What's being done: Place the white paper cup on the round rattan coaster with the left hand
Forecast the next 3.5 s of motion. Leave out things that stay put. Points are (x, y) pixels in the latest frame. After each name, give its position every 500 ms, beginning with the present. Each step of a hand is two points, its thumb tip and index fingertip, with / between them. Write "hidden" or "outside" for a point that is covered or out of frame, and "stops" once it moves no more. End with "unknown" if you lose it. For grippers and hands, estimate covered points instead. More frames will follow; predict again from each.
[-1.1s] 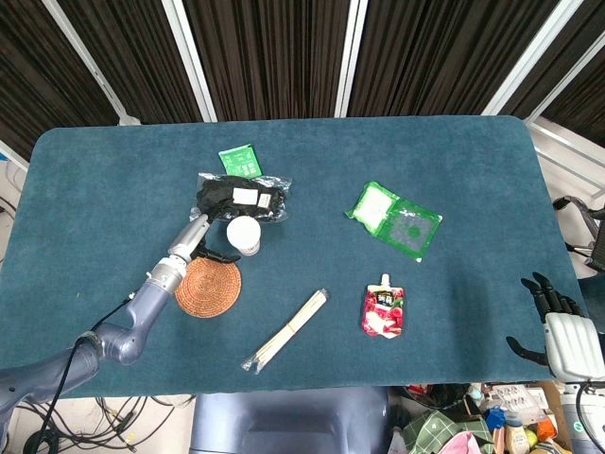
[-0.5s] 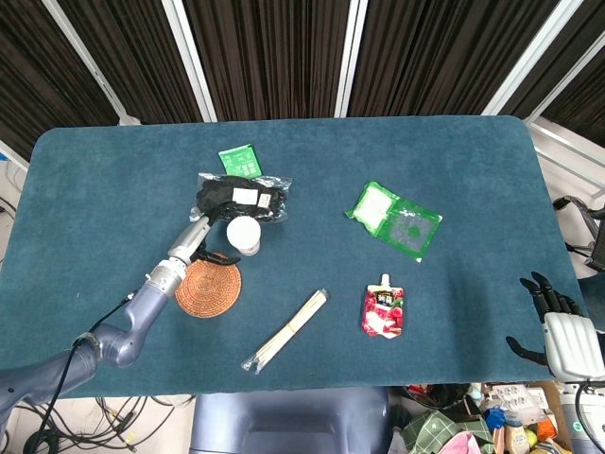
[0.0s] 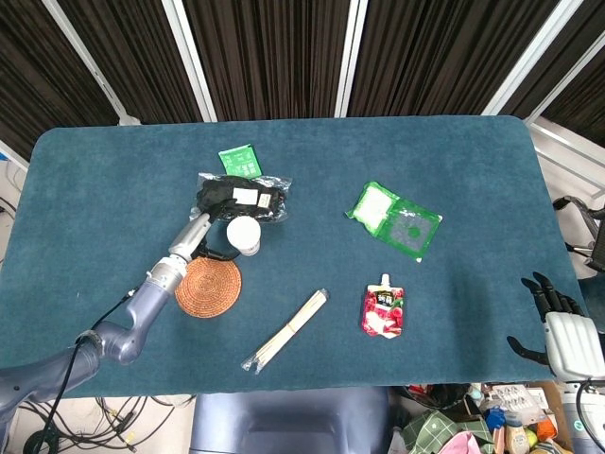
white paper cup: (244, 236) (246, 235) (246, 233) (228, 240) (198, 269) (201, 273) stops
left robot hand: (240, 252)/(236, 200) (244, 249)/(246, 209) (244, 247)/(252, 210) (225, 256)/(230, 217) (194, 284)/(202, 248) (196, 293)/(204, 251) (178, 305)/(186, 242) (134, 305)/(143, 236)

